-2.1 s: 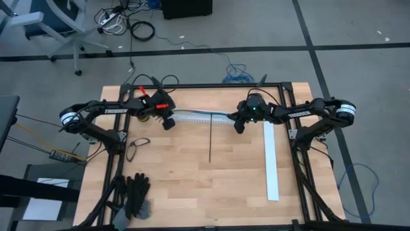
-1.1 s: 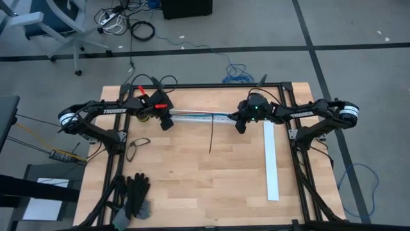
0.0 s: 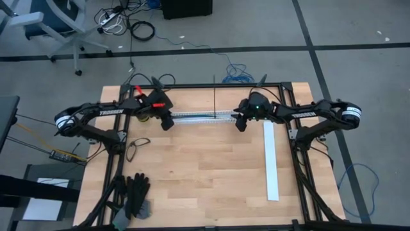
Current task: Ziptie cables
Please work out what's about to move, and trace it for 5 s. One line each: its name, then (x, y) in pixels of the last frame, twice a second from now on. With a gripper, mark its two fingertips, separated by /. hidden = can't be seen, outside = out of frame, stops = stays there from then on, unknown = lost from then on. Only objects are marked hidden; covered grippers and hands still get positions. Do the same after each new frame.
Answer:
zip-tied cable bundle: (197, 116) (197, 116) (197, 116) (197, 116) (197, 116) (197, 116) (197, 116) (197, 116) (197, 116) (193, 119) (186, 125)
white slotted cable duct: (200, 117) (200, 117) (200, 117) (200, 117) (200, 117) (200, 117) (200, 117) (200, 117) (200, 117) (195, 120) (188, 126)
robot's left gripper: (172, 114)/(173, 117) (176, 115)/(177, 119) (183, 137)/(184, 140) (185, 140)/(186, 144) (190, 124)/(192, 128) (198, 112)/(199, 117) (195, 104)/(197, 111) (193, 108)/(193, 114) (193, 110)/(194, 112) (187, 117)/(187, 117) (182, 126)/(182, 126)
robot's right gripper: (231, 115)/(233, 111) (235, 119)/(236, 116) (241, 143)/(242, 141) (255, 156)/(256, 155) (264, 145)/(264, 144) (260, 137)/(260, 137) (259, 134)/(259, 134) (259, 132)/(259, 131) (258, 132)/(258, 132) (259, 137)/(259, 137) (260, 138)/(260, 138)

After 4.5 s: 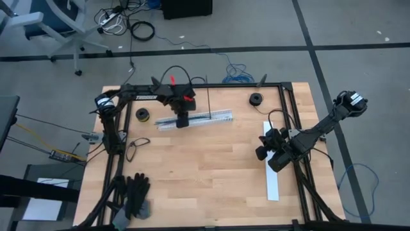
zip-tied cable bundle: (193, 119) (186, 125) (179, 132) stops
white slotted cable duct: (195, 120) (188, 126) (181, 132) stops
robot's left gripper: (187, 117)/(187, 117) (182, 126)/(182, 126) (173, 129)/(173, 129) (176, 130)/(177, 131) (175, 124)/(176, 130) (182, 117)/(183, 123) (189, 112)/(190, 118) (190, 111)/(192, 117) stops
robot's right gripper: (259, 137)/(259, 137) (260, 138)/(260, 138) (259, 138)/(259, 138) (259, 137)/(259, 137) (258, 136)/(258, 136) (256, 133)/(256, 133) (255, 136)/(255, 136) (263, 152)/(263, 152) (267, 152)/(269, 152) (266, 154)/(275, 153) (266, 158)/(276, 157)

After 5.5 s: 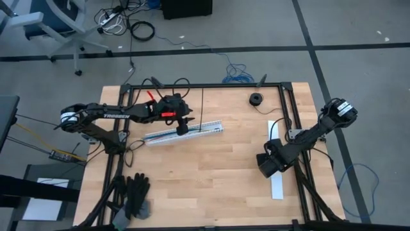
robot's left gripper: (193, 111)/(194, 117) (193, 111)/(194, 117) (193, 111)/(194, 117) (193, 111)/(194, 117) (193, 111)/(194, 117) (193, 111)/(194, 117) (194, 111)/(195, 118) (196, 113)/(197, 120) (197, 113)/(197, 119) (199, 118)/(199, 124) (201, 120)/(201, 126)
robot's right gripper: (269, 159)/(279, 158) (269, 159)/(282, 157) (270, 157)/(283, 156) (271, 158)/(284, 158) (272, 157)/(285, 157) (272, 159)/(280, 159) (274, 155)/(279, 155) (272, 150)/(273, 150) (272, 150)/(272, 150) (255, 146)/(255, 146) (268, 146)/(268, 146)

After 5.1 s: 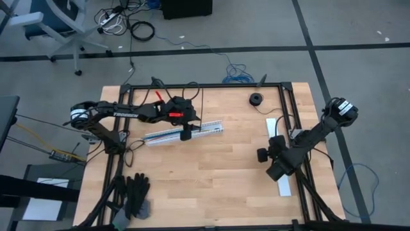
flat white duct cover: (278, 157) (261, 165) (244, 173) (237, 176) stops
robot's left gripper: (201, 120)/(201, 126) (201, 120)/(201, 126) (201, 120)/(201, 126) (201, 125)/(201, 131) (199, 127)/(199, 132) (198, 123)/(199, 129) (199, 123)/(199, 129) (197, 123)/(198, 130) (193, 126)/(193, 133) stops
robot's right gripper: (271, 146)/(271, 146) (277, 156)/(277, 156) (253, 151)/(253, 151) (251, 146)/(251, 146) (250, 142)/(250, 142) (249, 140)/(249, 140) (246, 142)/(246, 142) (231, 154)/(234, 151) (219, 160)/(223, 156) (220, 160)/(224, 156) (226, 162)/(230, 159)

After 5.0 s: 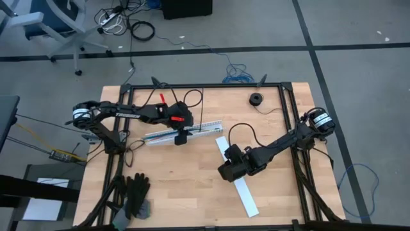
robot's right gripper: (226, 162)/(230, 159) (225, 166)/(234, 160) (226, 169)/(236, 164) (232, 170)/(239, 166) (229, 168)/(236, 163) (230, 170)/(240, 162) (227, 173)/(239, 166) (229, 172)/(240, 166) (232, 171)/(240, 167) (235, 169)/(243, 165) (236, 166)/(242, 161)

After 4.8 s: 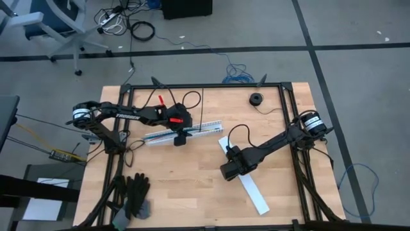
robot's left gripper: (192, 127)/(192, 134) (192, 127)/(192, 134) (192, 127)/(192, 134) (198, 128)/(197, 135) (196, 133)/(195, 140) (203, 136)/(201, 143) (204, 144)/(202, 150) (213, 163)/(212, 168) (219, 170)/(216, 175) (223, 154)/(219, 162) (223, 162)/(218, 171)
robot's right gripper: (235, 169)/(242, 164) (235, 163)/(241, 159) (239, 167)/(246, 163) (245, 171)/(252, 167) (253, 162)/(261, 158) (249, 172)/(256, 169) (244, 174)/(251, 171) (247, 171)/(254, 168) (249, 177)/(256, 173) (245, 183)/(251, 179) (248, 180)/(254, 175)

